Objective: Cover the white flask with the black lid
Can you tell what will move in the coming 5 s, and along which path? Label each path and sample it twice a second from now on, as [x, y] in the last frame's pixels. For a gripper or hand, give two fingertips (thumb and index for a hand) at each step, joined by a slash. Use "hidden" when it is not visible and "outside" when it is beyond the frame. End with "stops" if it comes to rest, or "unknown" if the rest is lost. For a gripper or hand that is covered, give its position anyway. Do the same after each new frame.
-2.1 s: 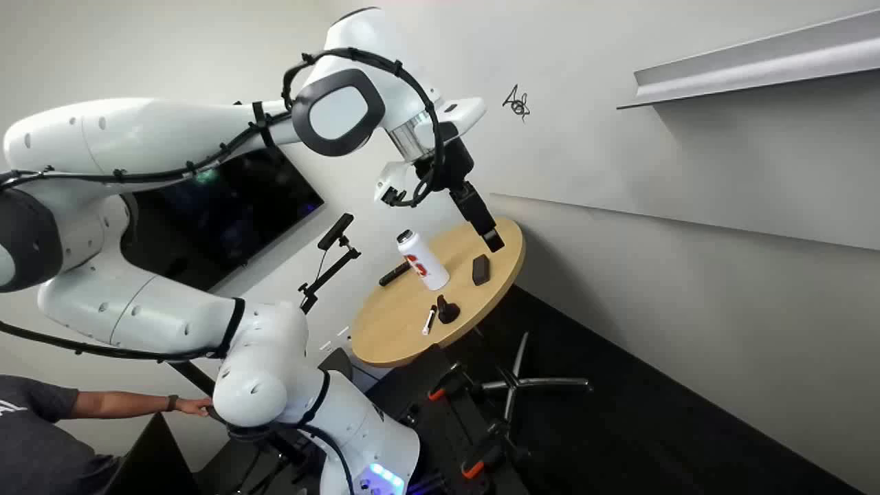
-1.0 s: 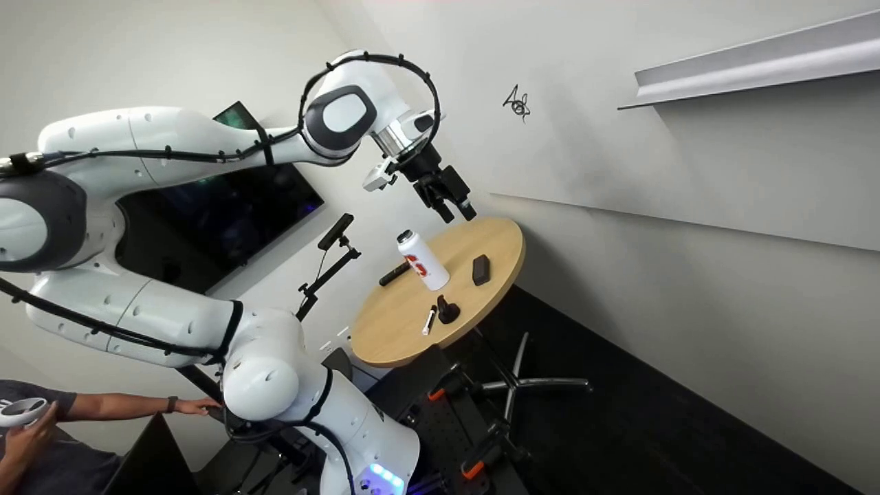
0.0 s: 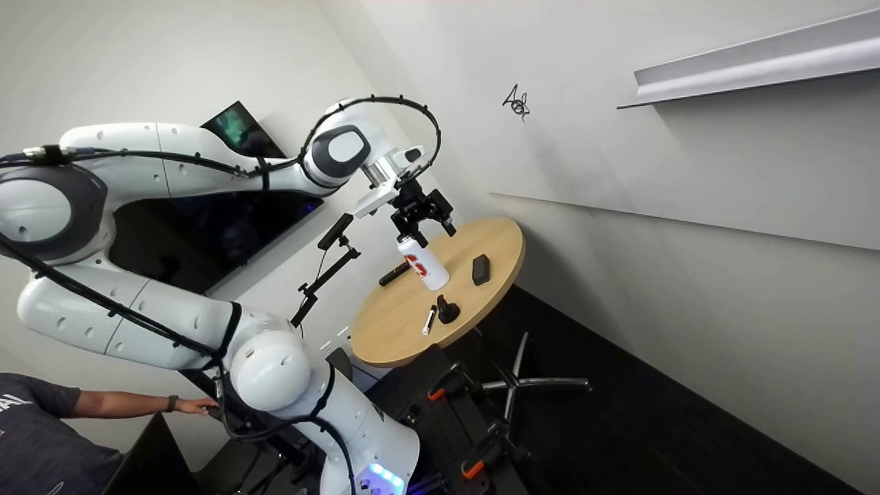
black lid: [447, 311] [447, 311] [447, 311] [447, 311] [447, 311] [447, 311] [447, 311] [446, 311] [435, 306] [402, 281] [386, 263]
gripper: [453, 234]/[427, 245] [439, 268]/[412, 283] [436, 274]/[409, 291] [438, 274]/[415, 293] [439, 292]/[416, 309] [442, 297]/[419, 313] [448, 299]/[430, 312] [445, 307]/[440, 310] [438, 304]/[435, 306] [400, 281]/[398, 283] [381, 257]/[379, 259]

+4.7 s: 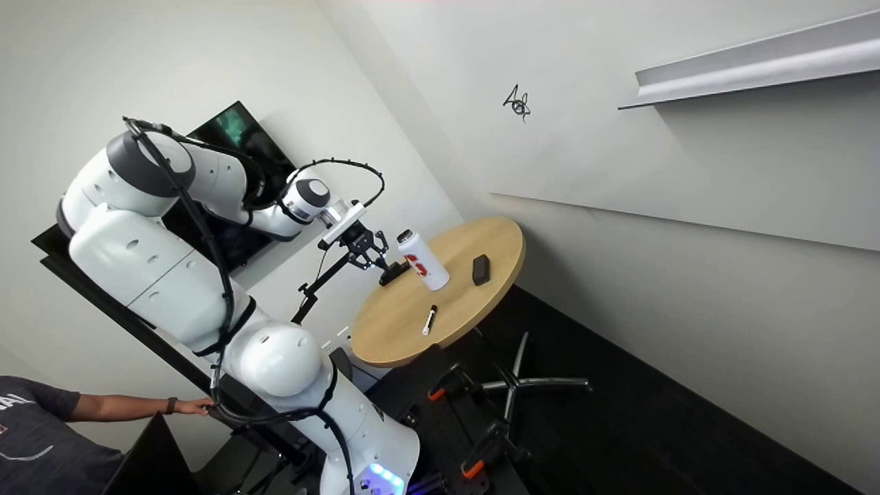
black lid: [389, 269] [384, 260] [381, 248] [378, 235] [384, 231] [389, 228] [395, 226] stops
hand on the left: outside outside outside [48, 429]/[77, 419] [55, 433]/[84, 425] [62, 438]/[91, 431] [69, 442]/[97, 436] [68, 446]/[96, 439] [68, 450]/[96, 442] [64, 452]/[92, 443] [54, 451]/[84, 441]
gripper: [388, 268]/[386, 270] [382, 257]/[379, 260] [375, 239]/[373, 241] [376, 231]/[374, 233] [382, 230]/[380, 232] [389, 223]/[388, 225] [393, 224]/[391, 227] [395, 225]/[393, 227] stops

